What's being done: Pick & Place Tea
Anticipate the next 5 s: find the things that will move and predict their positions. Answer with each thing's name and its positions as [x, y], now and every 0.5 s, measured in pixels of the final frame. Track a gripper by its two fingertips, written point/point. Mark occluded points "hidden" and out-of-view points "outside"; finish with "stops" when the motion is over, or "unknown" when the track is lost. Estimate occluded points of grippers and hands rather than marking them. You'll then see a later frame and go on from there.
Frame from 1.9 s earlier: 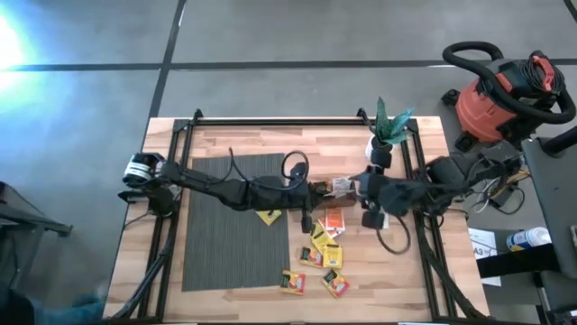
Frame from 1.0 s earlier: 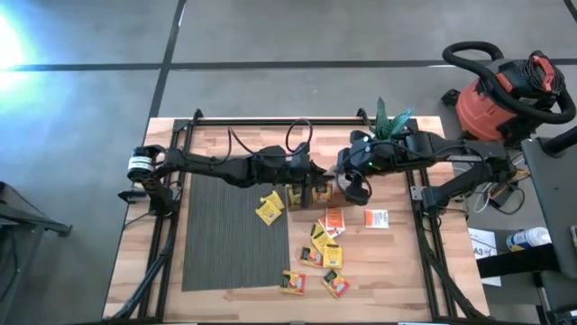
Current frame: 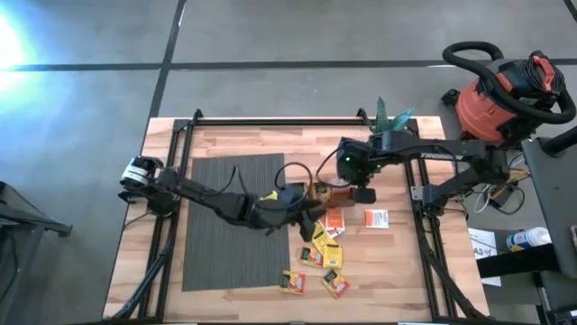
white and orange tea packet: [376, 218] [376, 218] [376, 218] [376, 218] [376, 218] [376, 218] [375, 231] [375, 241] stops
robot's left gripper: [322, 202]/[327, 209] [313, 196]/[318, 204] [283, 181]/[290, 188] [279, 181]/[286, 188] [282, 182]/[289, 189] [287, 183]/[294, 189] [288, 184]/[295, 191] [318, 210]/[323, 217] [346, 212]/[351, 220] [347, 210]/[353, 217] [353, 221]/[358, 229]
robot's right gripper: [349, 182]/[349, 182] [343, 187]/[343, 187] [339, 187]/[339, 185] [348, 183]/[349, 176] [376, 199]/[381, 197] [375, 206]/[378, 205] [372, 219]/[374, 218] [375, 226]/[378, 224] [376, 233]/[379, 231] [372, 229]/[375, 227] [380, 238]/[383, 236]

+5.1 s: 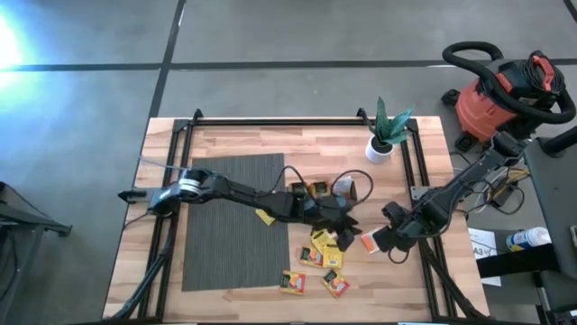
white and orange tea packet: [374, 240] [374, 240] [371, 239] [369, 241] [368, 241] [367, 241] [363, 233] [352, 213] [341, 194] stops
robot's left gripper: [358, 225]/[362, 232] [373, 238]/[377, 245] [364, 238]/[369, 245] [358, 241]/[363, 248] [358, 242]/[363, 249] [359, 242]/[364, 249] [353, 219]/[359, 227] [319, 194]/[329, 201] [295, 197]/[304, 201] [289, 192]/[298, 197] [266, 194]/[275, 197]
robot's right gripper: [383, 238]/[386, 236] [388, 234]/[391, 232] [383, 239]/[386, 237] [379, 243]/[382, 241] [371, 244]/[375, 242] [370, 241]/[370, 241] [370, 227]/[370, 226] [354, 190]/[354, 190] [344, 190]/[344, 190] [339, 194]/[338, 191] [334, 188]/[334, 179]

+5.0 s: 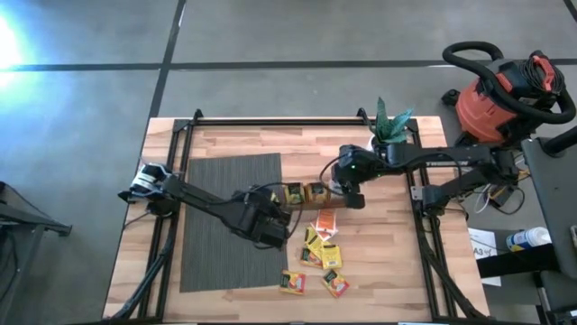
white and orange tea packet: [338, 187] hidden hidden [340, 187] [346, 187] [346, 188] [347, 188] [351, 186] stops
white and orange tea packet: [338, 190] hidden hidden [339, 191] hidden [347, 193] [348, 194] [352, 193] stops
yellow tea packet: hidden [266, 213] [268, 216] [272, 225] [279, 240] [280, 240] [286, 241] [290, 241] stops
yellow tea packet: [270, 202] [270, 202] [270, 203] [272, 206] [277, 215] [277, 215] [279, 215] [282, 216] stops
wooden tea box: [317, 196] [317, 196] [318, 196] [321, 196] [326, 197] [326, 197] [327, 197] [331, 196] stops
grey ribbed placemat: [234, 222] [234, 222] [234, 222] [236, 225] [240, 233] [240, 233] [242, 233] [247, 237] stops
yellow and red tea packet: [292, 283] [292, 283] [292, 283] [293, 285] [294, 291] [294, 291] [295, 291] [303, 289] stops
robot's left gripper: [266, 194]/[275, 197] [260, 202]/[268, 202] [257, 205]/[265, 207] [270, 214]/[277, 216] [278, 228]/[285, 230] [271, 235]/[279, 239] [273, 240]/[280, 241] [275, 240]/[282, 241] [279, 237]/[286, 237] [283, 234]/[290, 234] [285, 236]/[290, 237]
robot's right gripper: [334, 188]/[334, 179] [331, 209]/[332, 203] [314, 223]/[316, 218] [302, 234]/[303, 228] [299, 234]/[300, 229] [299, 244]/[300, 238] [296, 248]/[297, 243] [297, 246]/[299, 240] [299, 246]/[300, 239] [297, 247]/[298, 242] [295, 246]/[295, 242]

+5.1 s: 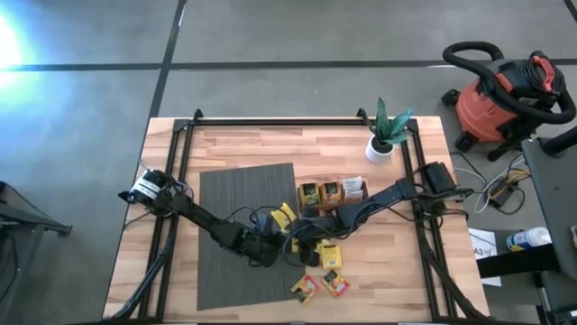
yellow tea packet: [290, 241] [288, 238] [283, 214] [290, 204] [290, 192] [290, 181] [293, 177] [299, 175] [308, 180] [311, 186] [310, 191]
robot's left gripper: [286, 237]/[289, 237] [286, 239]/[286, 239] [284, 216]/[284, 216] [293, 208]/[293, 208] [292, 193]/[292, 193] [293, 181]/[293, 181] [295, 177]/[295, 177] [291, 183]/[293, 186] [264, 210]/[269, 213] [266, 226]/[270, 228] [255, 223]/[260, 224]
robot's right gripper: [294, 243]/[295, 239] [303, 222]/[303, 219] [316, 197]/[317, 195] [309, 197]/[312, 197] [300, 186]/[304, 186] [298, 178]/[304, 179] [299, 177]/[300, 177] [300, 171]/[300, 171] [318, 177]/[318, 177] [315, 183]/[315, 183] [317, 189]/[317, 189]

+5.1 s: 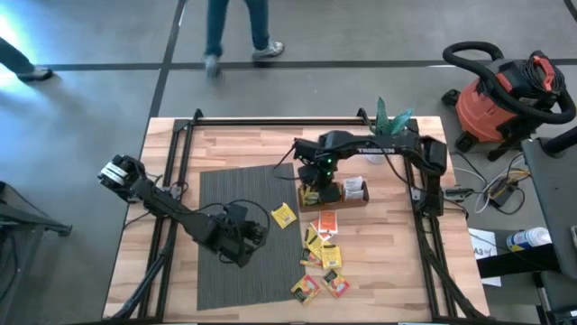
yellow tea packet: [284, 215] [284, 215] [284, 215] [284, 215] [284, 215] hidden hidden hidden [273, 225] stops
grey ribbed placemat: [250, 237] [250, 237] [250, 237] [250, 237] [250, 237] [250, 237] [247, 239] [243, 241] stops
robot's left gripper: [255, 223]/[260, 224] [255, 223]/[260, 224] [257, 221]/[261, 223] [281, 213]/[285, 215] [305, 241]/[308, 245] [287, 212]/[291, 215] [277, 206]/[281, 208] [271, 216]/[274, 219] [266, 218]/[269, 222] [253, 214]/[255, 218] [256, 220]/[259, 222]
robot's right gripper: [317, 192]/[317, 192] [316, 190]/[316, 189] [316, 187]/[315, 181] [331, 199]/[331, 193] [350, 240]/[351, 236] [342, 242]/[344, 239] [325, 251]/[327, 248] [298, 242]/[300, 239] [290, 238]/[293, 236] [289, 238]/[289, 233] [287, 226]/[286, 220]

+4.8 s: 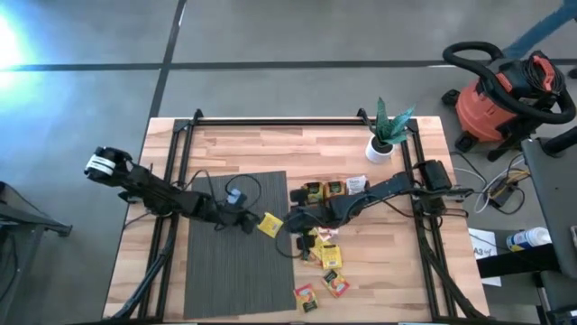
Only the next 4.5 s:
robot's left gripper: [257, 218]/[260, 219] [263, 225]/[266, 227] [265, 226]/[268, 228] [263, 225]/[266, 227] [263, 226]/[266, 228] [263, 226]/[265, 228] [263, 225]/[266, 228] [265, 229]/[266, 233] [267, 236]/[268, 239] [267, 236]/[269, 240]
robot's right gripper: [287, 223]/[286, 218] [281, 229]/[279, 221] [274, 225]/[272, 218] [271, 226]/[269, 219] [269, 226]/[267, 216] [276, 218]/[274, 208] [287, 229]/[286, 219] [284, 241]/[289, 236] [284, 238]/[290, 235] [280, 235]/[286, 232]

